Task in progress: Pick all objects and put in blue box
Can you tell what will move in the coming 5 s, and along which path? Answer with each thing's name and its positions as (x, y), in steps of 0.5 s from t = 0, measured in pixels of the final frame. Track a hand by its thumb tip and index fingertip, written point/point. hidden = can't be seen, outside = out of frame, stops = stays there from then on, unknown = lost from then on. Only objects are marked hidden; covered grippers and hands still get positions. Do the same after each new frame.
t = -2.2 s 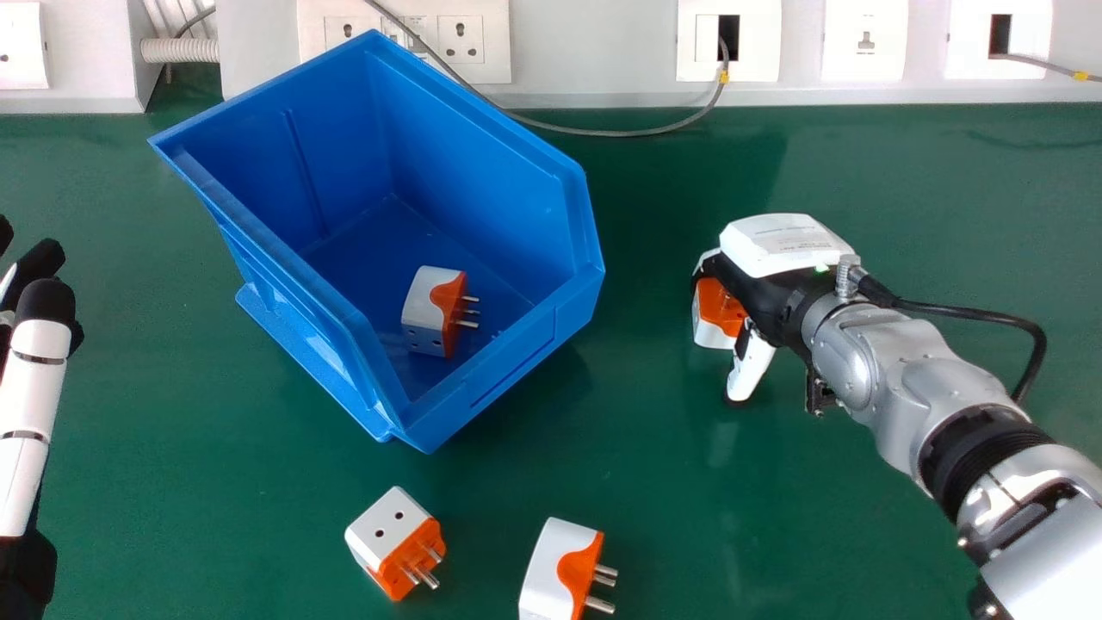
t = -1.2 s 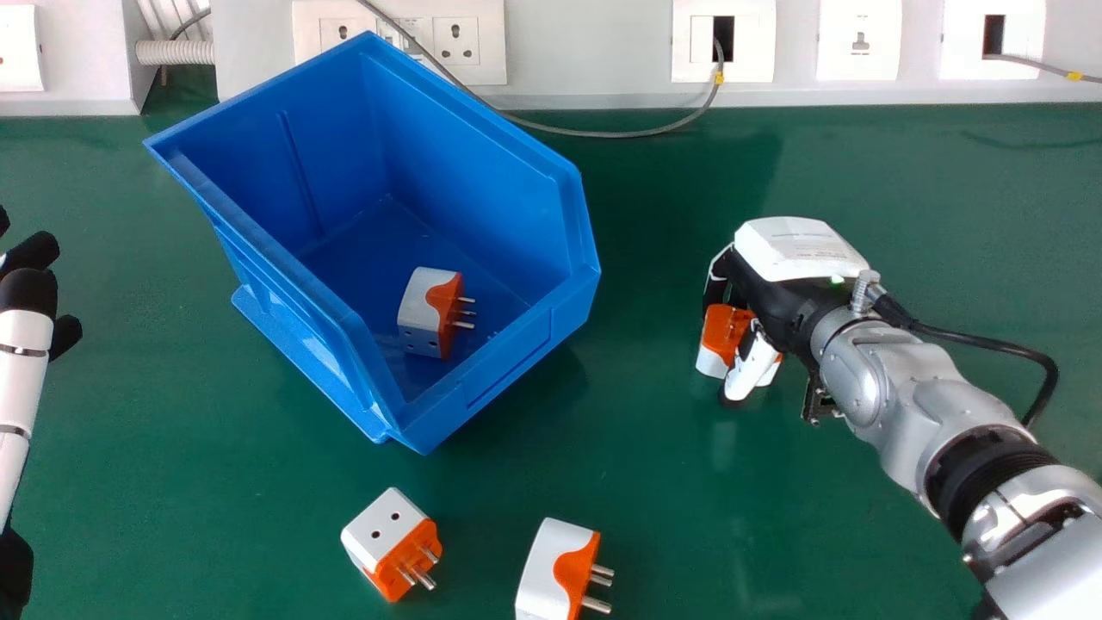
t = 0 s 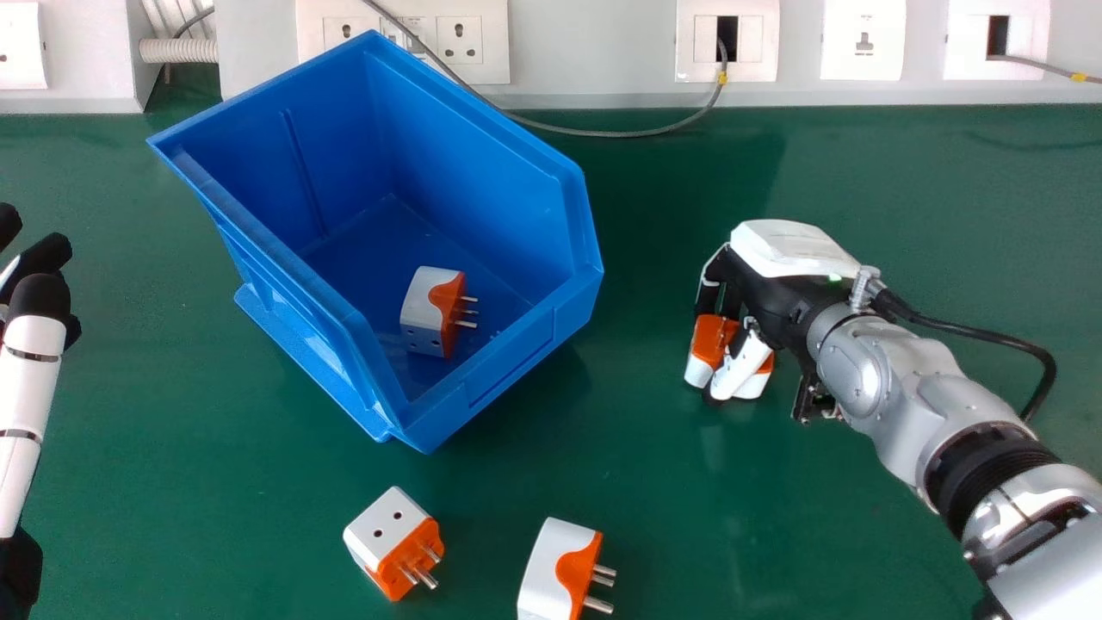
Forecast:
white and orange plug adapter: (728, 358) (711, 331) (697, 312) (668, 325) (603, 310) (513, 275) (424, 240) (406, 215) (430, 239) (429, 272) (405, 276)
left robot hand: (43, 282)/(62, 243) (52, 294)/(67, 253) (50, 298)/(53, 253) (57, 300)/(60, 257) (64, 298)/(66, 254) (70, 292)/(72, 248) (76, 285)/(78, 241) (82, 292)/(85, 248) (80, 296)/(85, 251) stops
right robot hand: (713, 398)/(703, 319) (694, 370)/(685, 288) (680, 358)/(680, 269) (648, 382)/(635, 281) (584, 370)/(563, 264) (499, 335)/(473, 229) (413, 300)/(383, 193) (392, 269)/(369, 172) (409, 284)/(396, 196) (411, 314)/(399, 229) (408, 308)/(401, 228)

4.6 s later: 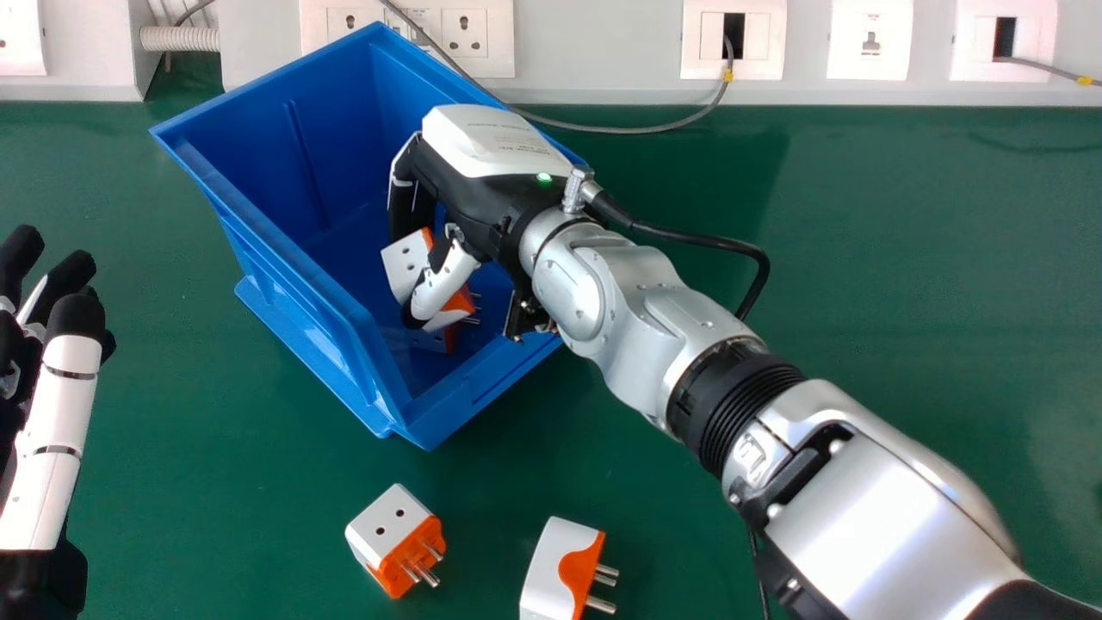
white and orange plug adapter: (427, 279) (399, 276) (350, 293) (338, 293) stops
left robot hand: (79, 301)/(86, 258) (86, 300)/(93, 255) (98, 304)/(98, 259) (96, 301)/(97, 257) (97, 302)/(95, 257) (99, 304)/(100, 259) (102, 306)/(104, 260) (105, 309)/(109, 263) (115, 313)/(120, 272) (125, 325)/(130, 282) (134, 339)/(139, 292)
right robot hand: (410, 320)/(398, 236) (408, 305)/(401, 226) (409, 277)/(401, 196) (411, 282)/(404, 202) (423, 288)/(415, 190) (479, 333)/(486, 157) (535, 379)/(557, 124) (585, 432)/(623, 123) (611, 514)/(673, 246) (619, 563)/(645, 334) (622, 604)/(596, 414)

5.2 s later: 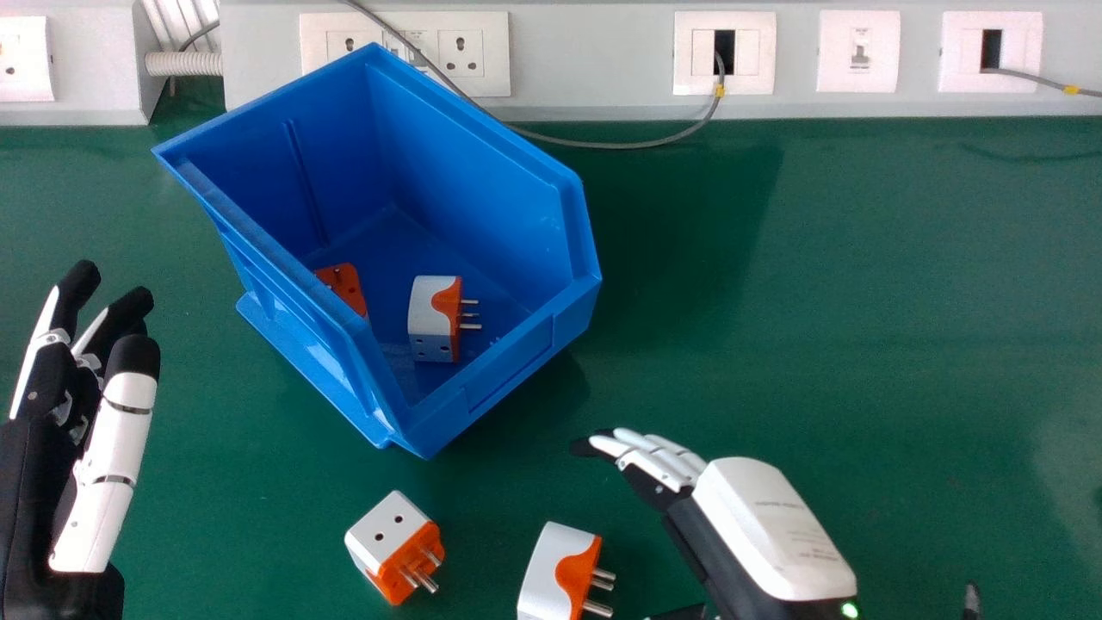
left robot hand: (138, 344)/(143, 296) (130, 335)/(139, 289) (123, 325)/(134, 283) (116, 316)/(130, 276) (111, 309)/(127, 271) (107, 303)/(124, 265) (106, 302)/(125, 265) (102, 296)/(122, 260) stops
right robot hand: (623, 618)/(577, 446) (613, 618)/(565, 457) (602, 618)/(552, 468) (591, 618)/(542, 475) (576, 618)/(540, 465) (561, 618)/(537, 455) (576, 618)/(534, 478) (585, 618)/(530, 517) (583, 618)/(526, 507) (578, 618)/(520, 499) (572, 618)/(513, 499)

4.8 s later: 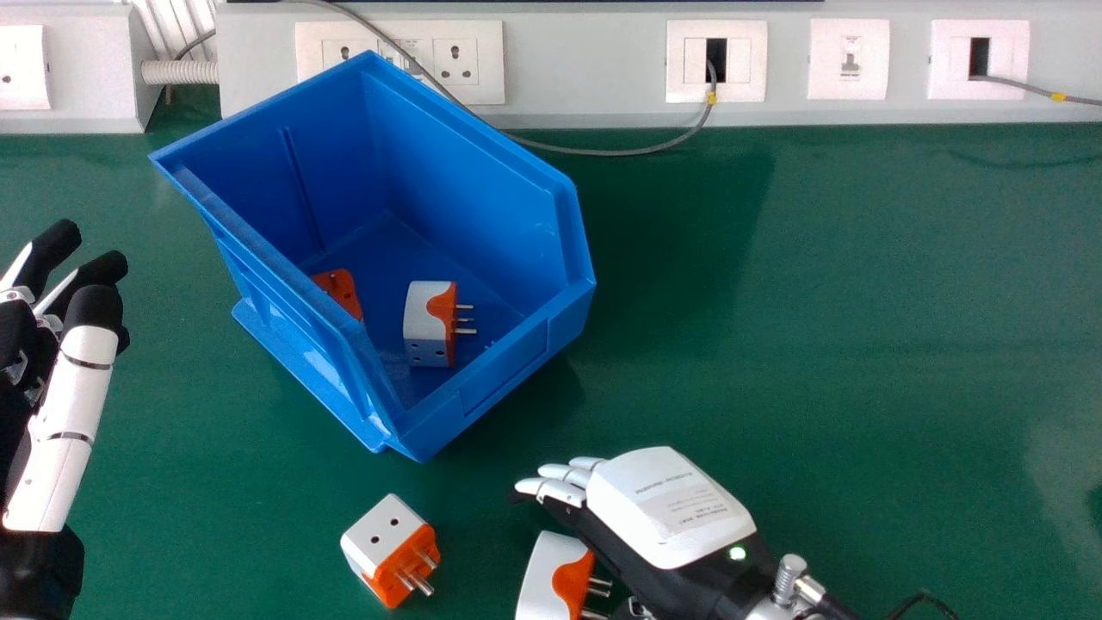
white and orange plug adapter: (560, 584) (560, 584) (565, 597) (568, 606) (570, 606) (578, 595) (584, 561) (585, 550) (575, 525) (572, 472) (558, 346)
left robot hand: (98, 294)/(119, 260) (98, 293)/(119, 258) (100, 291)/(122, 258) (98, 289)/(122, 256) (96, 289)/(121, 255) (97, 289)/(121, 255) (98, 288)/(120, 255) (98, 284)/(119, 250) (100, 284)/(121, 250) (103, 282)/(124, 248) (117, 282)/(134, 246)
right robot hand: (572, 618)/(515, 496) (572, 618)/(511, 503) (574, 618)/(523, 561) (575, 618)/(535, 581) (575, 618)/(538, 579) (577, 618)/(547, 565) (577, 618)/(550, 524) (576, 613)/(552, 513) (563, 592)/(539, 487) (551, 548)/(529, 425) (529, 420)/(511, 289)

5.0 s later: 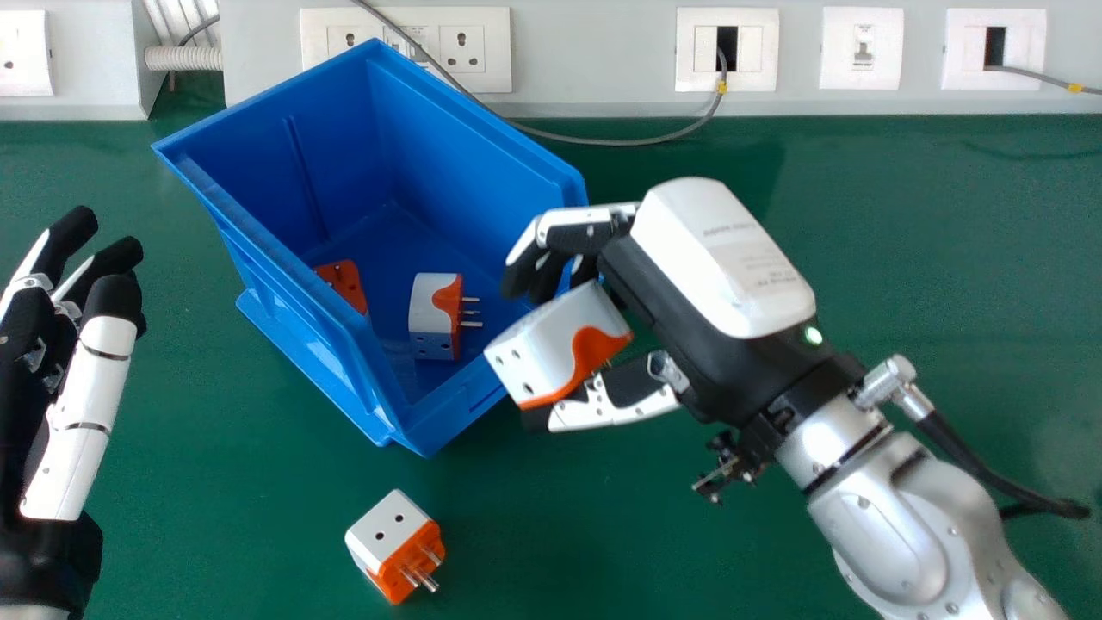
white and orange plug adapter: (558, 346) (501, 232) (432, 175) (400, 182) (413, 208) (425, 233) (434, 250) (441, 262) (448, 274) (489, 292) (489, 294)
left robot hand: (117, 282)/(134, 246) (127, 285)/(143, 247) (126, 289)/(138, 250) (128, 294)/(138, 254) (120, 302)/(132, 260) (113, 309)/(126, 266) (110, 311)/(121, 267) (109, 309)/(116, 263) (108, 307)/(110, 260) (105, 313)/(105, 267) (102, 315)/(101, 268)
right robot hand: (529, 420)/(511, 289) (472, 306)/(454, 174) (410, 243)/(388, 122) (389, 246)/(364, 142) (406, 270)/(379, 170) (422, 294)/(394, 199) (431, 306)/(400, 211) (435, 309)/(401, 213) (439, 313)/(401, 215) (447, 304)/(402, 197) (449, 295)/(397, 180)

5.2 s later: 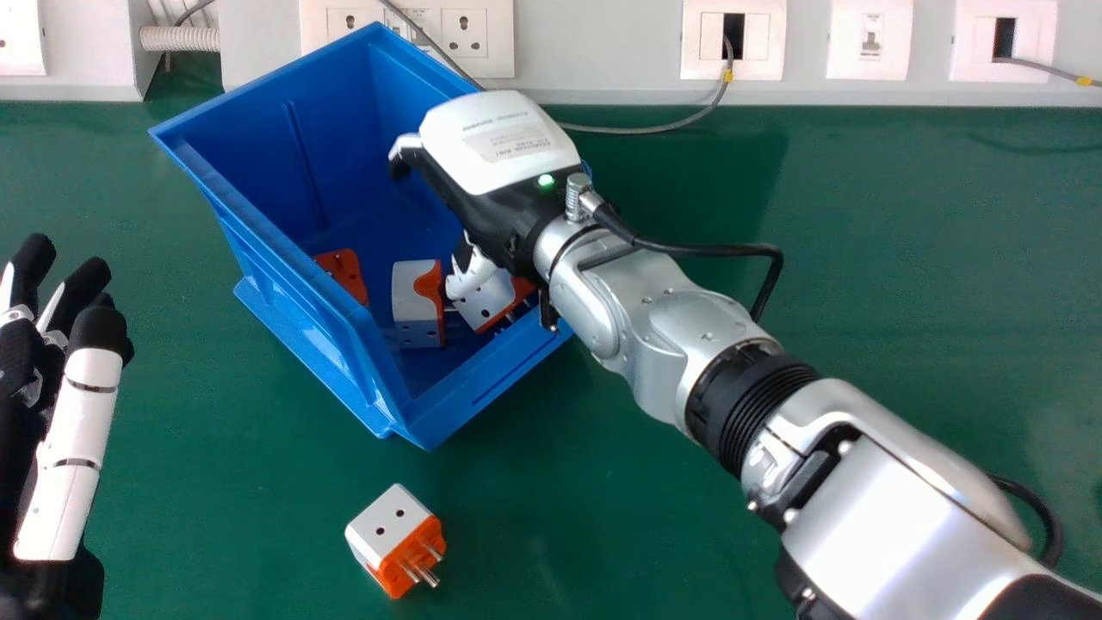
left robot hand: (102, 315)/(100, 267) (110, 314)/(112, 272) (118, 315)/(123, 279) (106, 327)/(114, 294) (102, 328)/(109, 293) stops
right robot hand: (449, 291)/(396, 172) (473, 286)/(425, 83) (503, 296)/(451, 16) (569, 494)/(432, 210) (577, 595)/(357, 346) (548, 618)/(258, 442) (487, 618)/(193, 509) (469, 618)/(185, 557) (475, 618)/(211, 575) (478, 618)/(247, 579) (481, 618)/(283, 584)

